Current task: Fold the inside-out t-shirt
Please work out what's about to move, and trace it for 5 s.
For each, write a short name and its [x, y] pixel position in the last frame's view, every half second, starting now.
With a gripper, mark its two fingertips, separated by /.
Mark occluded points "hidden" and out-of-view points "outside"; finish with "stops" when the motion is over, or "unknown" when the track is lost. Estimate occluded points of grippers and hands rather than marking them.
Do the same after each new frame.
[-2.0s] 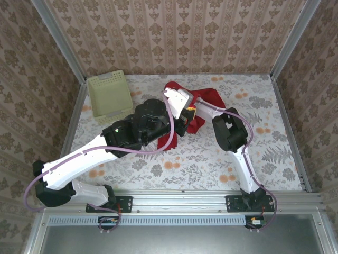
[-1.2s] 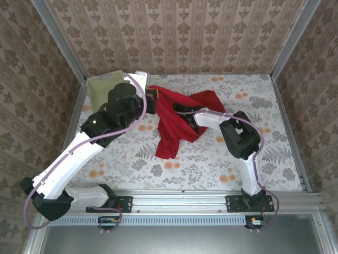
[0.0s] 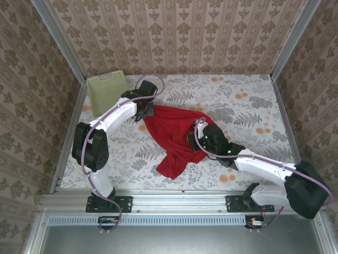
red t-shirt: [178, 135] [180, 141] [182, 144] [181, 144] [182, 147] [185, 149] [184, 149] [183, 148] [188, 149] stops
robot's left gripper: [143, 113]/[143, 113] [144, 123]/[145, 123] [159, 126]/[172, 131] [169, 126]/[170, 127] [160, 134]/[160, 134] [167, 138]/[167, 138] [168, 136]/[168, 136] [162, 134]/[162, 134] [155, 137]/[166, 138] [172, 141]/[184, 147] [176, 141]/[176, 141]
robot's right gripper: [189, 134]/[189, 134] [190, 133]/[191, 133] [191, 135]/[192, 135] [190, 136]/[191, 136] [197, 141]/[197, 140] [195, 136]/[210, 133] [193, 144]/[203, 142] [198, 134]/[199, 133] [197, 138]/[198, 137] [194, 135]/[195, 135] [199, 136]/[200, 135]

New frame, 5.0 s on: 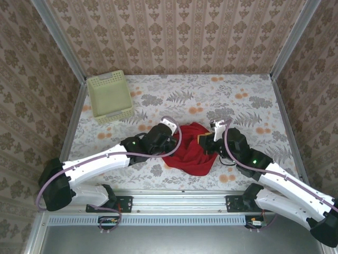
red t-shirt: [190, 149] [186, 146] [185, 149] [185, 148] [184, 148] [184, 144] [186, 145] [184, 148] [184, 148] [182, 145] [182, 138]
robot's left gripper: [176, 141]/[176, 141] [162, 124]/[162, 124] [166, 132]/[166, 132] [164, 134]/[164, 134] [158, 132]/[158, 132] [149, 109]/[149, 109] [157, 114]/[157, 114] [156, 121]/[156, 121] [155, 122]/[155, 122] [150, 120]/[150, 120] [135, 97]/[135, 97]
robot's right gripper: [199, 136]/[200, 135] [209, 135]/[216, 135] [192, 139]/[203, 136] [180, 136]/[192, 131] [186, 130]/[187, 130] [198, 116]/[198, 116] [199, 127]/[206, 126] [183, 136]/[192, 133] [173, 134]/[184, 129] [177, 124]/[178, 124] [203, 100]/[203, 100]

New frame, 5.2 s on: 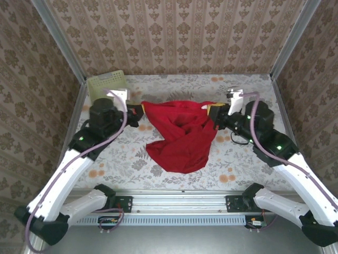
red t-shirt: [183, 135] [184, 147] [185, 146] [185, 145] [184, 144] [178, 143] [177, 142] [177, 142] [176, 137] [176, 134] [177, 142]
robot's left gripper: [143, 106]/[143, 106] [159, 126]/[171, 134] [175, 130]/[184, 141] [181, 134]/[181, 134] [174, 117]/[175, 117] [175, 112]/[175, 112] [166, 110]/[166, 110] [165, 111]/[165, 111] [156, 105]/[156, 105] [146, 101]/[146, 101] [153, 118]/[153, 118]
robot's right gripper: [208, 105]/[209, 105] [188, 124]/[188, 124] [185, 126]/[185, 126] [187, 118]/[187, 118] [191, 128]/[200, 125] [177, 139]/[185, 136] [179, 133]/[182, 131] [178, 135]/[183, 133] [181, 126]/[181, 126] [186, 121]/[186, 120] [184, 123]/[190, 122]

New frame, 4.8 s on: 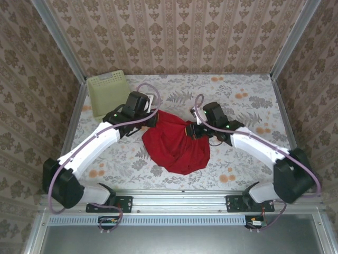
robot's left gripper: [155, 116]/[155, 116] [149, 121]/[149, 121] [148, 120]/[148, 120] [148, 120]/[148, 120] [146, 120]/[146, 120] [150, 122]/[150, 122] [155, 125]/[155, 125] [154, 123]/[154, 123] stops
robot's right gripper: [185, 130]/[186, 130] [176, 133]/[183, 130] [170, 147]/[176, 144] [169, 146]/[172, 145] [177, 137]/[177, 137] [187, 137]/[187, 137] [196, 129]/[197, 129] [208, 117]/[209, 117] [183, 147]/[188, 144] [166, 155]/[171, 151] [172, 141]/[173, 140]

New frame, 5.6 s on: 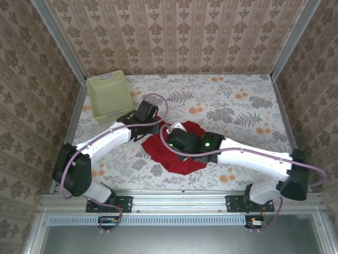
robot's left gripper: [155, 125]/[155, 125] [150, 126]/[150, 126] [151, 126]/[151, 126] [151, 125]/[151, 125] [150, 125]/[150, 125] [147, 126]/[147, 126] [143, 127]/[143, 127] [143, 133]/[143, 133] [146, 135]/[146, 135] [142, 136]/[143, 136] [145, 135]/[145, 135]
robot's right gripper: [181, 144]/[182, 143] [176, 153]/[182, 148] [175, 157]/[182, 153] [168, 159]/[176, 153] [171, 159]/[171, 158] [185, 158]/[185, 158] [206, 155]/[206, 155] [197, 168]/[204, 166] [192, 162]/[197, 161] [199, 143]/[200, 143] [207, 151]/[207, 151]

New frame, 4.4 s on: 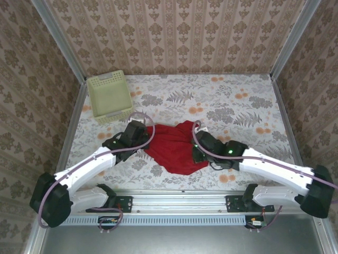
robot's left gripper: [144, 137]/[144, 137] [145, 135]/[145, 135] [145, 135]/[145, 135] [145, 135]/[145, 135] [145, 135]/[145, 135] [145, 135]/[145, 135] [144, 133]/[144, 133] [144, 133]/[144, 133] [144, 133]/[144, 133] [144, 131]/[144, 131] [148, 99]/[148, 99]
robot's right gripper: [195, 149]/[195, 149] [210, 149]/[210, 149] [192, 152]/[201, 149] [200, 166]/[208, 165] [191, 161]/[199, 160] [189, 163]/[193, 162] [193, 156]/[195, 155] [190, 161]/[198, 159] [183, 160]/[195, 156] [196, 150]/[197, 150] [216, 126]/[216, 126]

